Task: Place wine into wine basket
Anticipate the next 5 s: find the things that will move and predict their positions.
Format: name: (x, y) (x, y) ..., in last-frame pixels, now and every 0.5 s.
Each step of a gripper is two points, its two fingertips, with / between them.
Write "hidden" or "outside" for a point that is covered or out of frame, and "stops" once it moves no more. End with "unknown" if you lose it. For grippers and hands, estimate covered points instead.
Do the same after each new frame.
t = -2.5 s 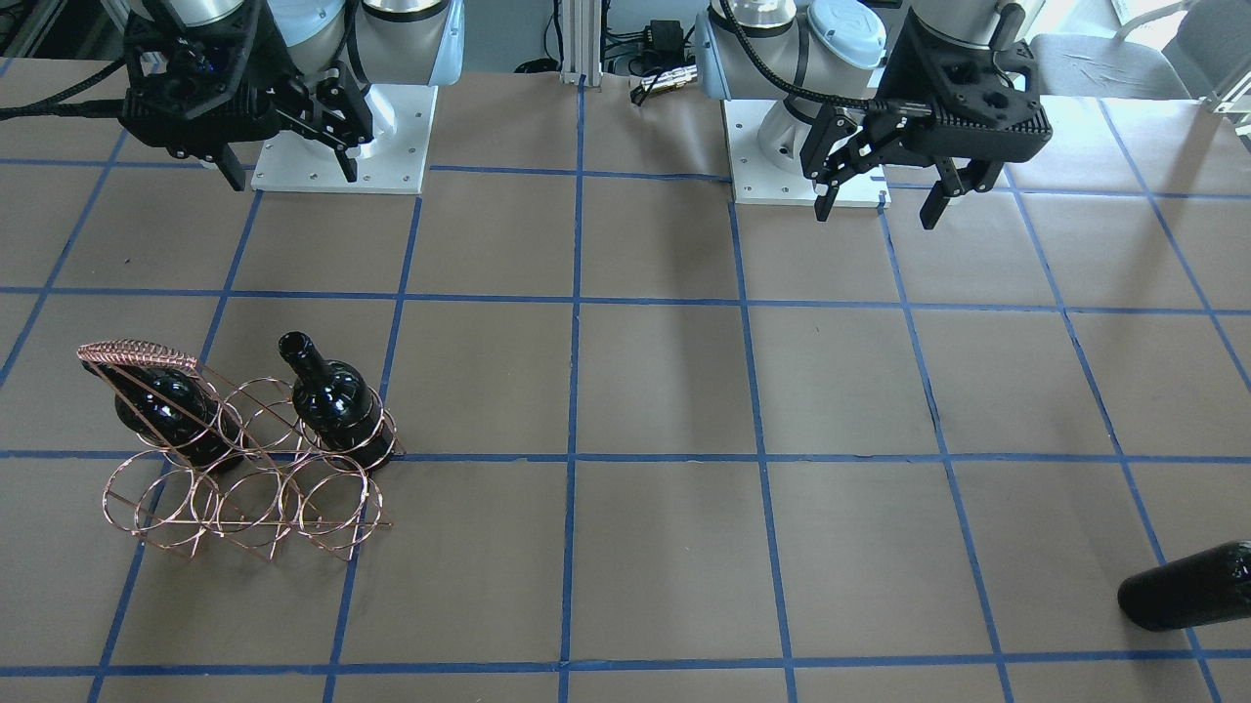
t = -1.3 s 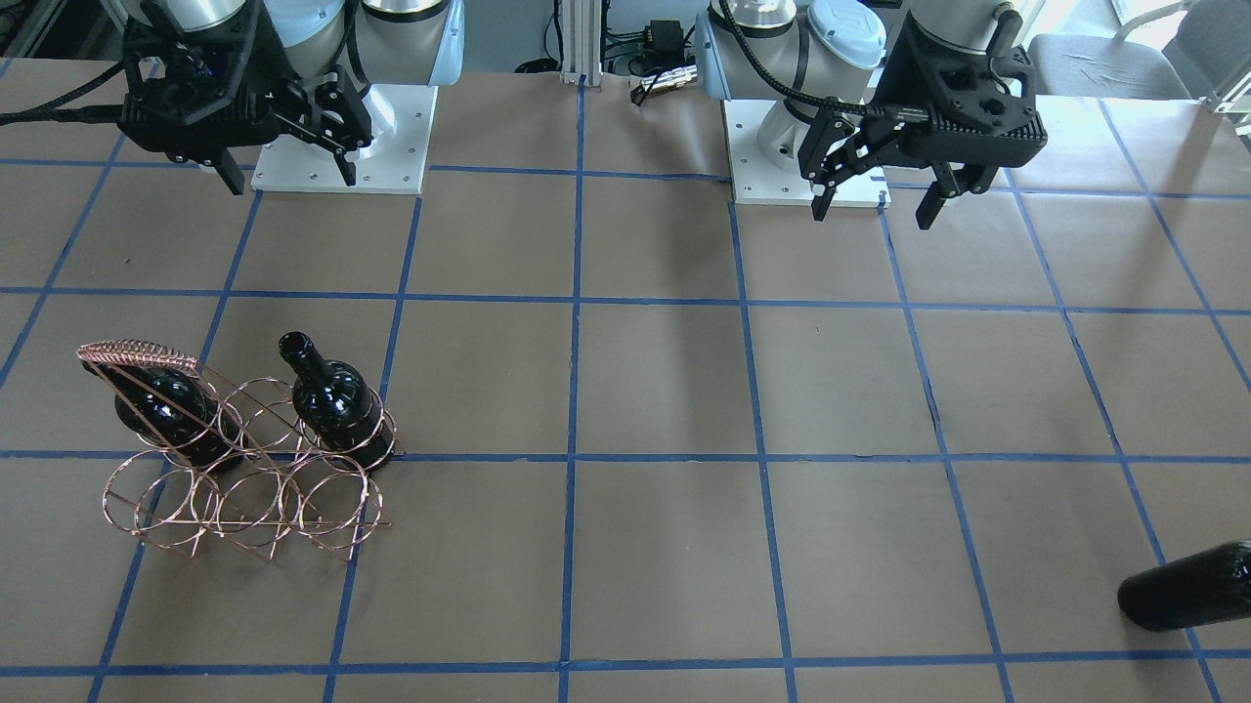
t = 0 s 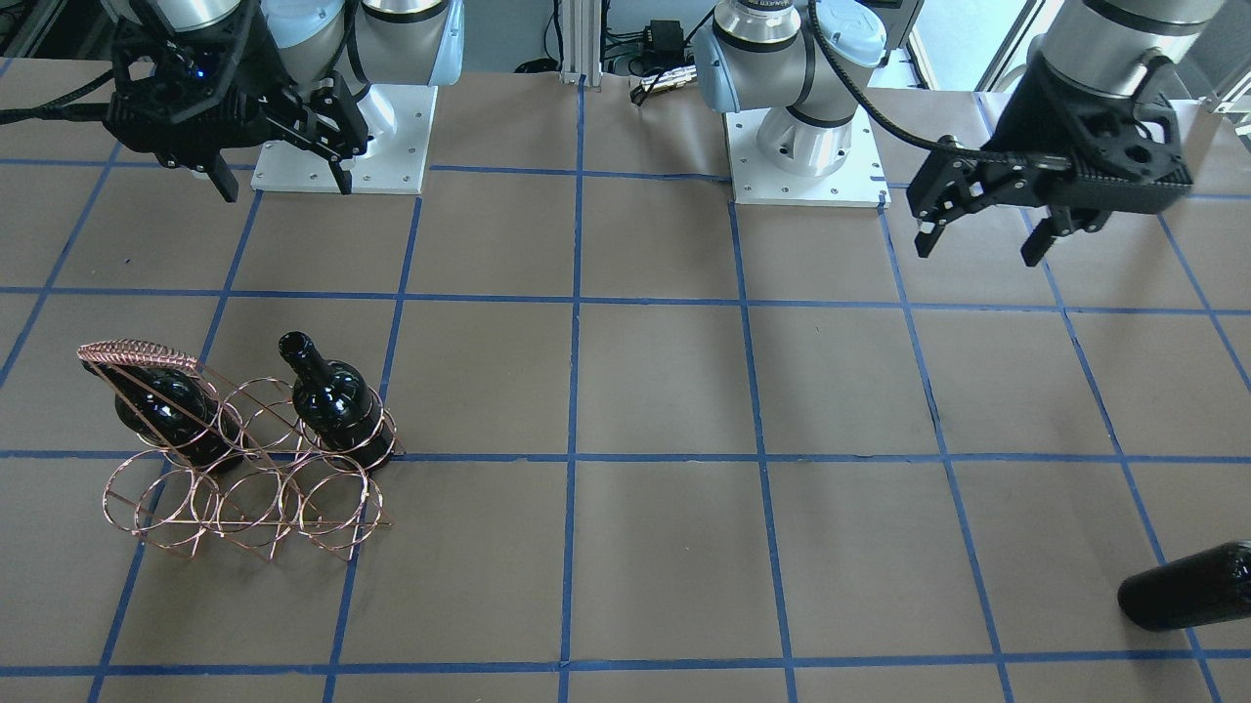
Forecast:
dark wine bottle: (1202, 584) (1202, 584) (1202, 584) (1202, 584) (1202, 584) (1202, 584) (1202, 584) (1202, 584) (1201, 583) (1190, 573) (1160, 548)
robot's left gripper: (1021, 260)/(924, 252) (1192, 301)/(1088, 292) outside/(1249, 366) outside outside outside outside outside outside outside outside/(1236, 533)
robot's right gripper: (341, 192)/(235, 198) (354, 210)/(249, 220) (353, 224)/(248, 233) stops

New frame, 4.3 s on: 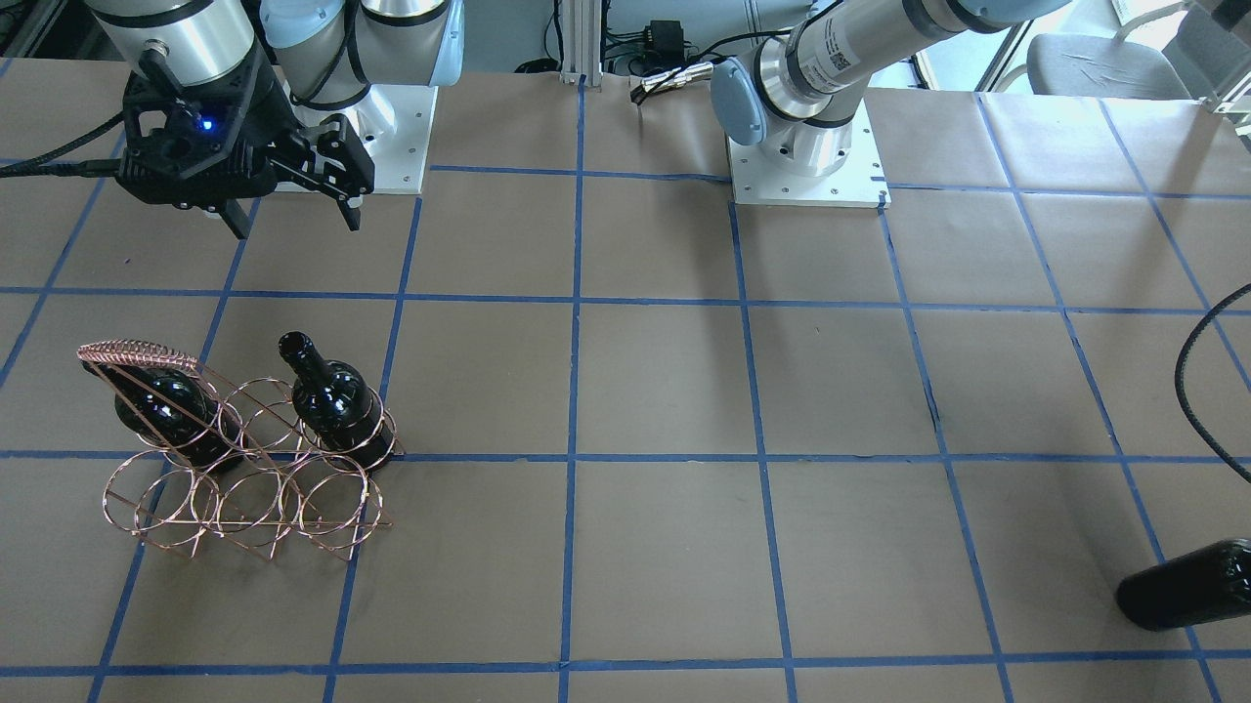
dark wine bottle: (1200, 582) (1171, 557) (1070, 519) (924, 474) (790, 432) (773, 417) (757, 401) (741, 387) stops
robot's left gripper: outside outside (1174, 517)/(1144, 518) (990, 467)/(961, 469) (839, 401)/(809, 402) (794, 366)/(765, 368) (779, 351)/(749, 353) (772, 356)/(743, 358) (769, 356)/(736, 358) (812, 337)/(726, 341) (923, 312)/(826, 320)
robot's right gripper: (350, 227)/(247, 235) (349, 228)/(245, 236) (343, 227)/(238, 235) (343, 227)/(238, 234) (343, 226)/(239, 234) (342, 225)/(238, 231) (341, 224)/(237, 231) (341, 224)/(237, 231) (344, 224)/(241, 231) (352, 222)/(249, 229) (437, 205)/(338, 208)

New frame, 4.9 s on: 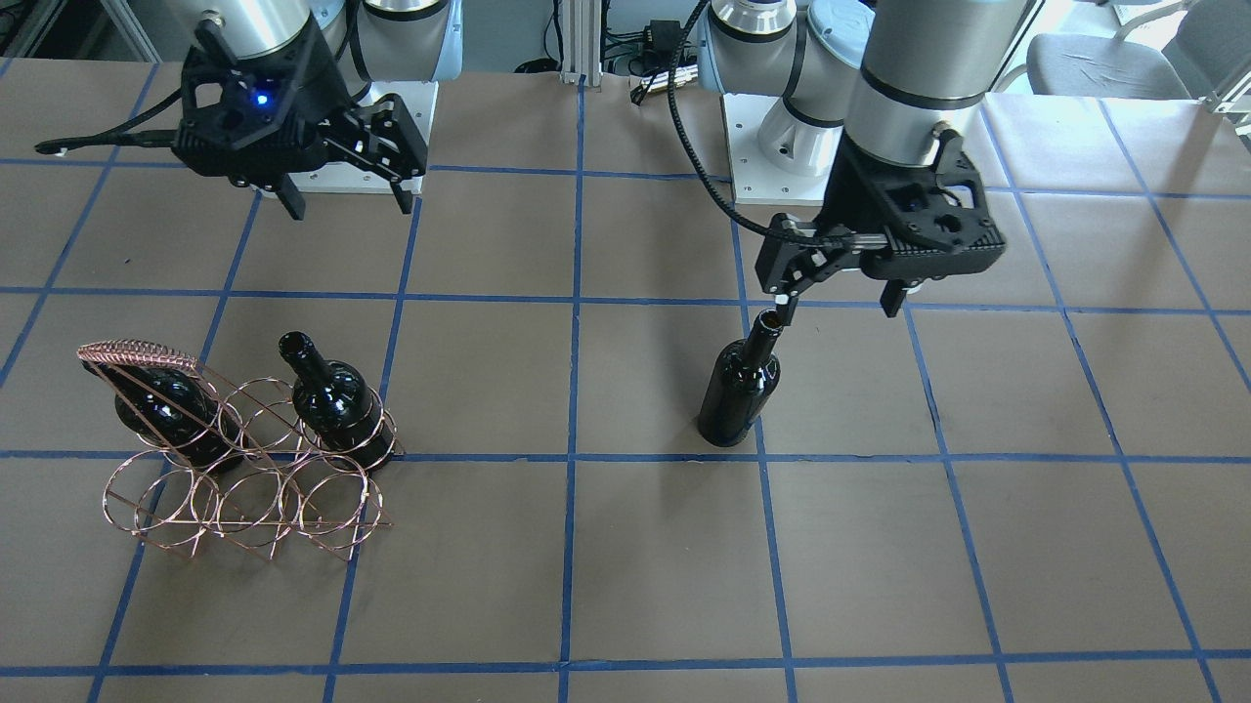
robot's left gripper: (883, 313)/(788, 320) (1057, 324)/(961, 334) (1178, 325)/(1093, 346) (1191, 332)/(1111, 354) (1187, 338)/(1106, 357) (1182, 341)/(1102, 359) (1175, 343)/(1095, 361) (1175, 343)/(1095, 361) (1166, 344)/(1086, 360) stops
robot's right gripper: (403, 211)/(303, 216) (557, 210)/(461, 206) (716, 251)/(625, 241) (796, 298)/(711, 287) (817, 316)/(732, 310) (814, 324)/(728, 325) (802, 342)/(718, 341) (799, 345)/(722, 344) (792, 347)/(728, 346) (788, 348)/(733, 347) (780, 349)/(740, 349)

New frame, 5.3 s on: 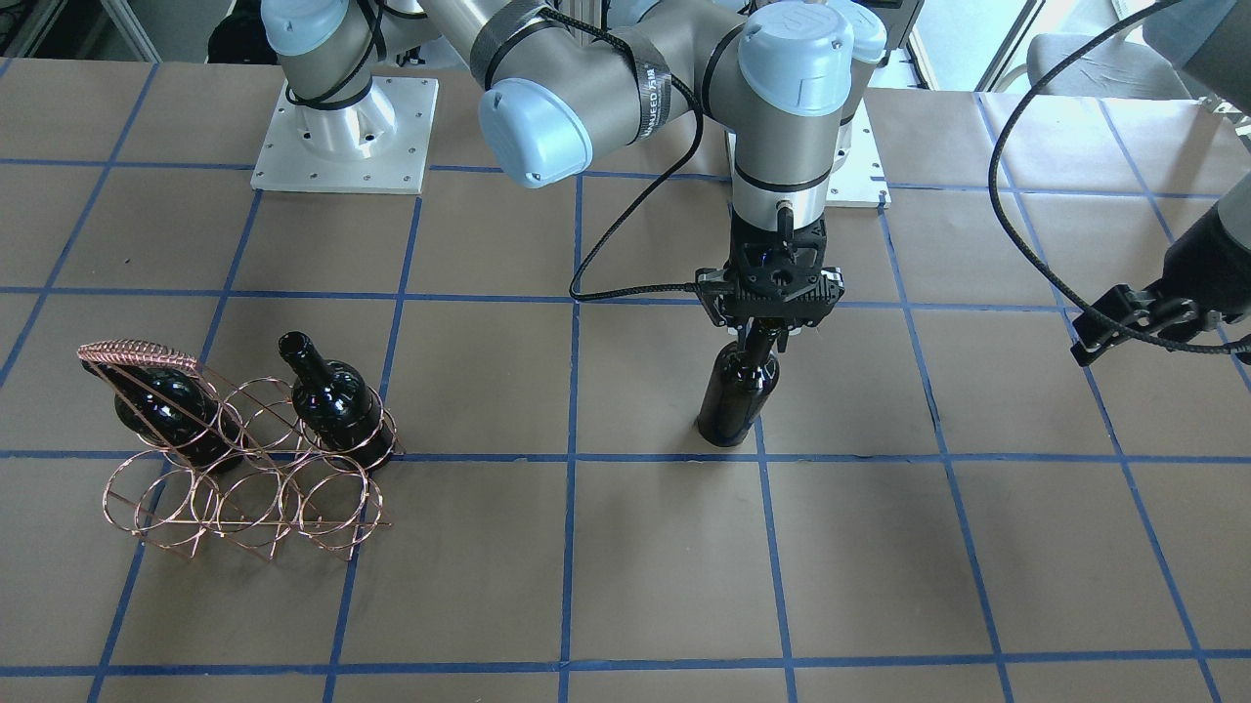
dark wine bottle: (741, 387) (751, 385) (684, 363) (607, 339) (516, 312) (400, 281) (295, 260) (251, 302) (207, 344) (209, 358) (215, 370)
robot's left gripper: (1162, 344)/(1081, 359) (1162, 345)/(1081, 359) (1160, 346)/(1079, 360) (1155, 343)/(1073, 357) (1079, 333)/(992, 348) (983, 316)/(895, 327) (955, 310)/(865, 318) (954, 296)/(863, 303) (929, 279)/(838, 283) (904, 270)/(812, 271) (908, 255)/(815, 256)
robot's right gripper: (779, 349)/(742, 348) (779, 345)/(749, 345) (776, 327)/(745, 327) (692, 301)/(658, 302) (493, 242)/(455, 242) (354, 196)/(314, 199) (272, 194)/(230, 198) (176, 242)/(132, 245) (165, 281)/(122, 284) (154, 308)/(113, 309) (159, 328)/(119, 328)

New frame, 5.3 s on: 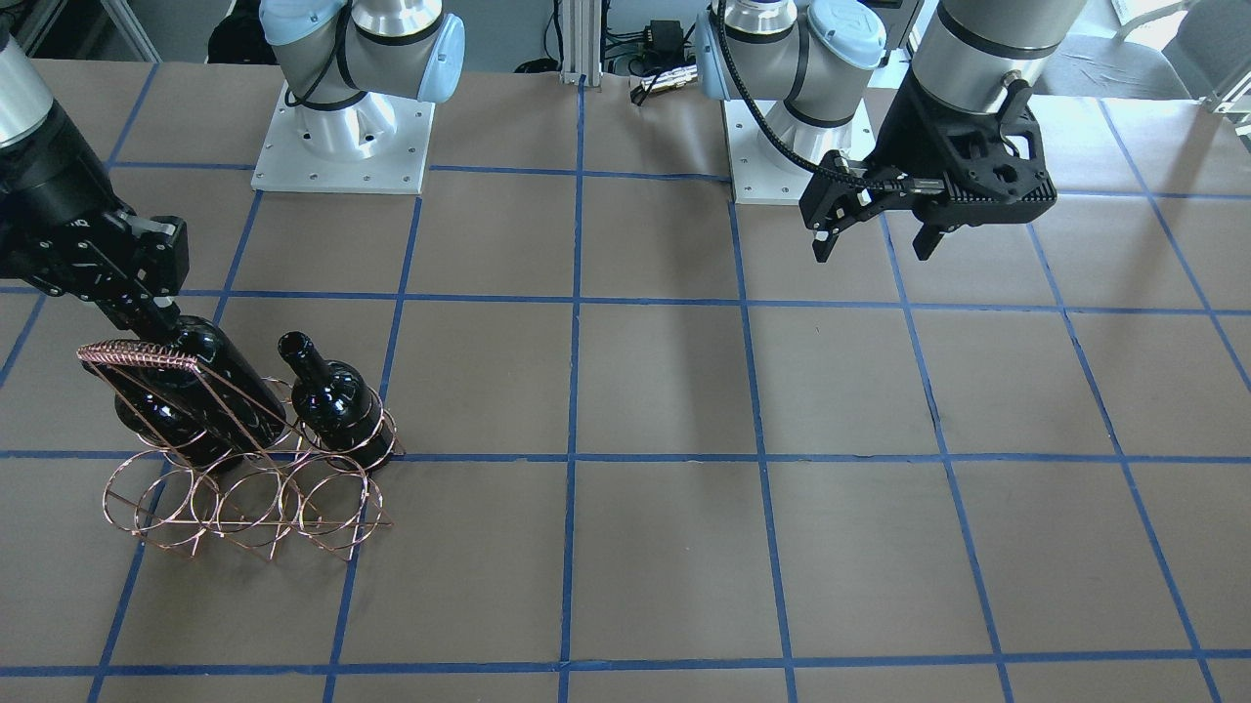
dark wine bottle: (219, 377) (219, 375) (219, 374) (220, 373) (224, 375) (228, 378) (232, 384) (237, 390) (241, 396) (247, 402) (252, 408)
robot's right gripper: (164, 324)/(125, 324) (168, 327)/(129, 327) (174, 331)/(135, 331) (168, 317)/(129, 317) (174, 322)/(136, 322) (176, 323)/(138, 324) (179, 321)/(141, 322) (187, 332)/(150, 333) (200, 363)/(165, 364) (219, 382)/(185, 384) (225, 384)/(192, 385)

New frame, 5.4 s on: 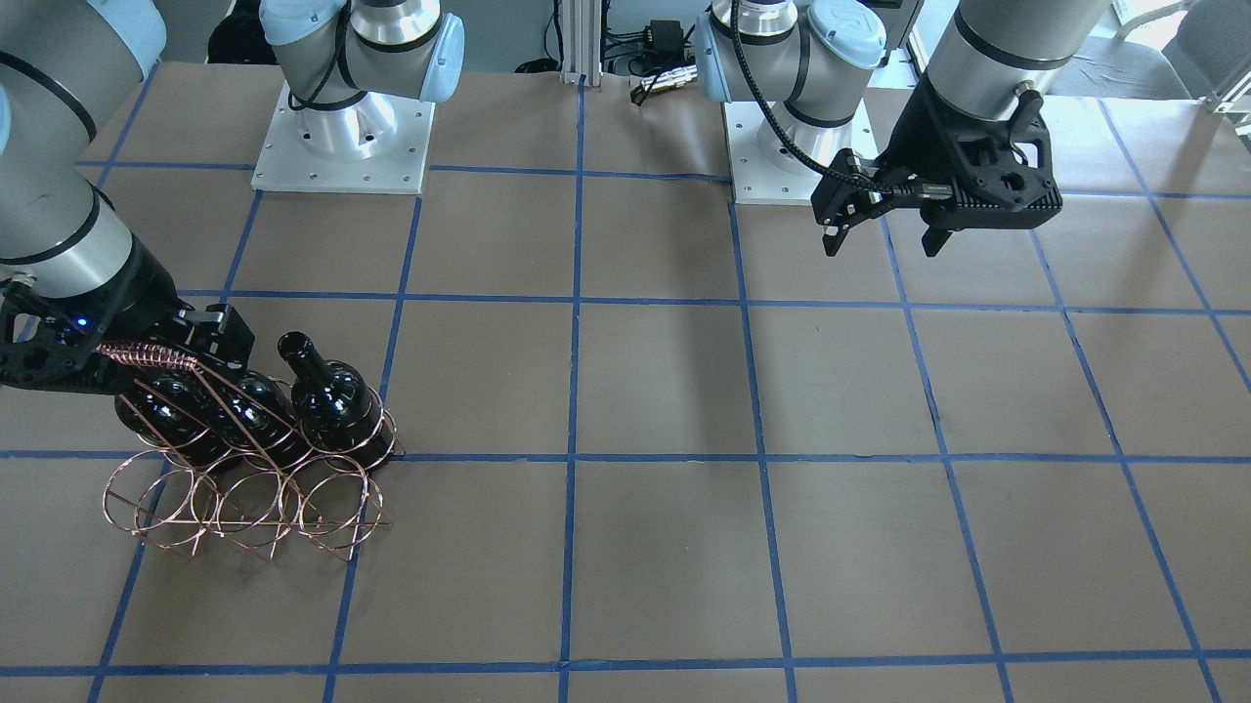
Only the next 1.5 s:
robot's right gripper: (233, 376)/(162, 372) (268, 302)/(161, 298) (340, 214)/(232, 208) (360, 205)/(253, 199)

